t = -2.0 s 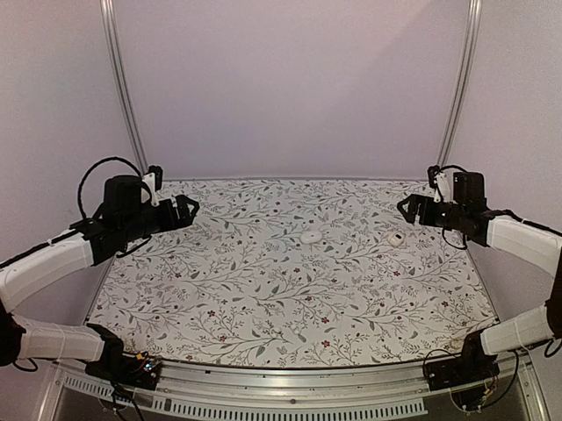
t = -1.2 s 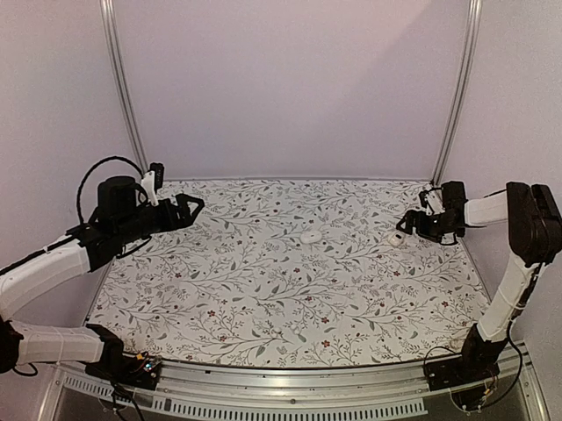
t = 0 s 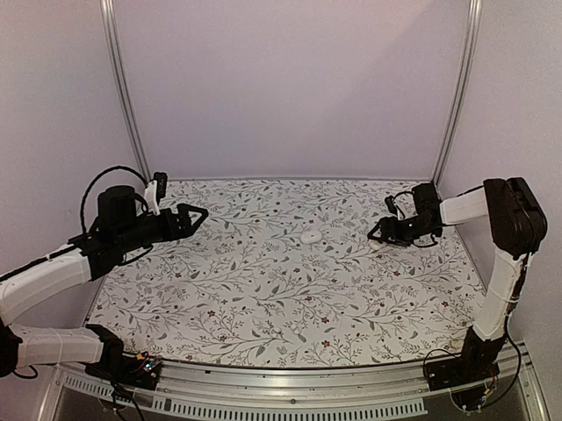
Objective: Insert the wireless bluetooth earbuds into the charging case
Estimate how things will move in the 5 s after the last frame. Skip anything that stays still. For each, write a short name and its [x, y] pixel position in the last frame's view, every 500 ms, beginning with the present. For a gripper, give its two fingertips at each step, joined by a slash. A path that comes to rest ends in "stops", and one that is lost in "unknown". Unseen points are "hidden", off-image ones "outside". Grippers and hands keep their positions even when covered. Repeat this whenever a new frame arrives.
cream earbud charging case: [378, 244] hidden hidden hidden hidden [315, 261] [315, 266] [313, 266] [310, 262] [305, 265] [300, 285]
robot's left gripper: [185, 218]/[207, 213] [185, 220]/[207, 215] [185, 220]/[207, 215] [186, 222]/[208, 218] [223, 238]/[241, 237] [285, 252]/[298, 256] [299, 259]/[310, 263] [309, 260]/[315, 262] [311, 258]/[314, 259] [294, 259]/[297, 263] [294, 283]/[295, 292]
robot's right gripper: [369, 237]/[383, 240] [345, 250]/[362, 248] [341, 256]/[359, 249] [346, 256]/[359, 250] [324, 258]/[337, 245] [310, 264]/[322, 246] [308, 270]/[320, 251] [305, 270]/[318, 250] [303, 272]/[320, 246] [319, 275]/[335, 241] [319, 298]/[322, 278]

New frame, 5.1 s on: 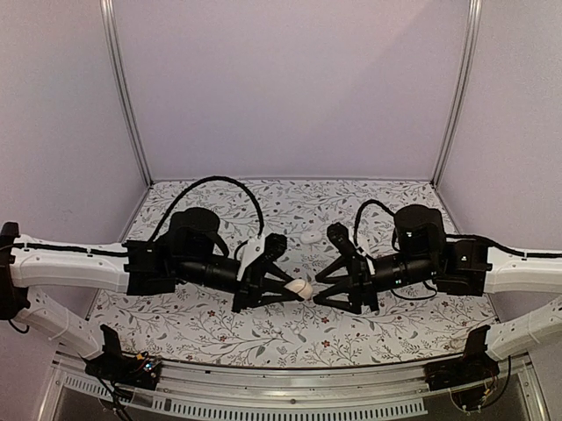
cream earbud charging case: [299, 289] [303, 293] [304, 294] [306, 295] [308, 291] [311, 287] [314, 286] [316, 290] [322, 285] [329, 281] [331, 280]
robot's left gripper: [296, 287]/[296, 296] [301, 292]/[301, 301] [303, 293]/[303, 302] [304, 292]/[304, 306] [292, 265]/[298, 310] [300, 260]/[305, 307] [298, 248]/[310, 290] [281, 231]/[298, 268] [251, 249]/[271, 271] [204, 249]/[216, 249] [216, 251]/[224, 251]
robot's right gripper: [314, 300]/[316, 280] [309, 306]/[310, 291] [308, 306]/[309, 296] [308, 306]/[309, 299] [313, 300]/[313, 292] [315, 298]/[316, 290] [316, 298]/[316, 290] [322, 303]/[321, 295] [336, 297]/[337, 288] stops

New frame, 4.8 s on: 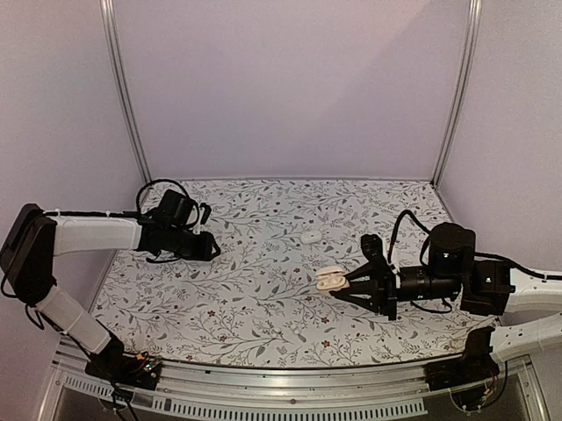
cream earbud charging case: [332, 279] [330, 281] [328, 283] [327, 283] [327, 283] [327, 283] [325, 283] stops
cream wireless earbud: [229, 258] [229, 258] [229, 258] [229, 258] [229, 258] [229, 258] [229, 258] hidden hidden hidden [243, 259]
robot's left gripper: [210, 252]/[219, 252] [216, 254]/[223, 254] [219, 257]/[224, 258] [222, 257]/[226, 258] [225, 256]/[229, 258] [225, 255]/[228, 257] [226, 245]/[229, 246] [219, 252]/[229, 254] [220, 257]/[229, 257] [233, 252]/[240, 252] [230, 251]/[239, 252]
robot's right gripper: [335, 294]/[335, 285] [333, 295]/[334, 287] [331, 297]/[332, 289] [331, 297]/[332, 289] [330, 297]/[331, 289] [330, 297]/[331, 289] [327, 297]/[328, 289] stops

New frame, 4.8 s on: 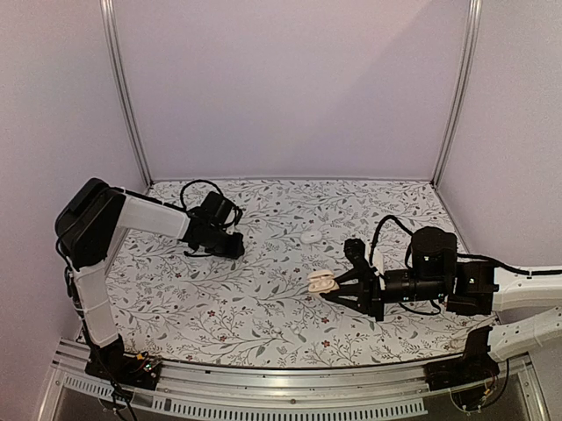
cream wireless earbud: [242, 259] [244, 260] [245, 261] [252, 265] [259, 269] [262, 271] [258, 269] [258, 269] [253, 266] [252, 252] [252, 237]
robot's left gripper: [235, 251]/[242, 252] [230, 247]/[240, 249] [228, 255]/[240, 258] [236, 255]/[243, 256] [246, 260]/[255, 264] [244, 257]/[254, 262] [244, 262]/[251, 266] [247, 263]/[251, 265] [245, 261]/[249, 263] [246, 246]/[250, 248] [248, 234]/[252, 235]

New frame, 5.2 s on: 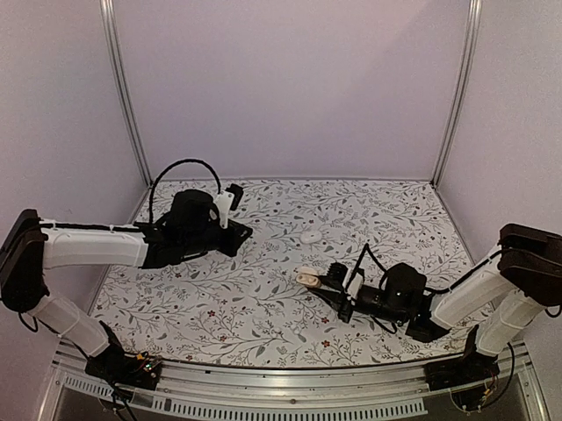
cream earbud charging case: [308, 277] [286, 253] [283, 249] [278, 249] [278, 249] [278, 247] [278, 246] [278, 245] [279, 244] [279, 239] [280, 234]
cream wireless earbud: [252, 232] [256, 225] [262, 225] [269, 231] [274, 238] [275, 238] [276, 239] [277, 239] [277, 239] [276, 238] [277, 233]
robot's left gripper: [246, 230]/[250, 231] [250, 224]/[253, 226] [256, 224]/[260, 226] [264, 229]/[267, 231] [268, 234]/[271, 237] [268, 234]/[271, 237] [269, 235]/[272, 237] [270, 235]/[273, 238] [270, 235]/[273, 238] [269, 235]/[272, 238] [263, 227]/[278, 240]
robot's right gripper: [310, 285]/[313, 278] [287, 263]/[291, 258] [282, 260]/[286, 256] [279, 260]/[283, 256] [279, 260]/[282, 257] [278, 257]/[282, 254] [277, 258]/[281, 254] [278, 256]/[282, 252] [279, 254]/[283, 251] [278, 248]/[282, 245] [279, 244]/[283, 240]

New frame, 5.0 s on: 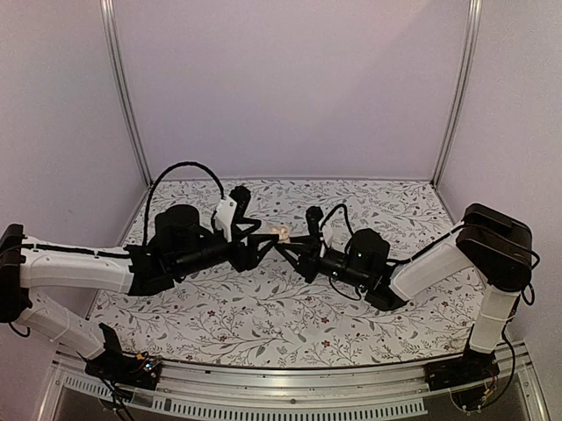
cream earbud charging case: [280, 233] [288, 248] [301, 249] [305, 257] [305, 258] [304, 259] [304, 259] [304, 260] [304, 260] [306, 261] [313, 267]
cream wireless earbud: [277, 232] [284, 251] [296, 252] [300, 260] [300, 261] [299, 261] [299, 261] [299, 262] [299, 262] [301, 264] [307, 269]
robot's left gripper: [261, 224]/[278, 238] [228, 209]/[255, 222] [213, 228]/[239, 234] [209, 244]/[230, 248] [221, 241]/[239, 244] [216, 252]/[232, 254] [213, 247]/[227, 249] [217, 246]/[226, 249] [219, 249]/[225, 251] [230, 264]/[233, 266] [250, 280]/[253, 282]
robot's right gripper: [279, 245]/[283, 241] [289, 260]/[292, 254] [303, 261]/[305, 253] [307, 268]/[310, 261] [307, 270]/[310, 263] [307, 270]/[309, 264] [306, 269]/[309, 263] [306, 271]/[308, 264] [306, 271]/[308, 265] [306, 271]/[308, 265] [315, 278]/[316, 270]

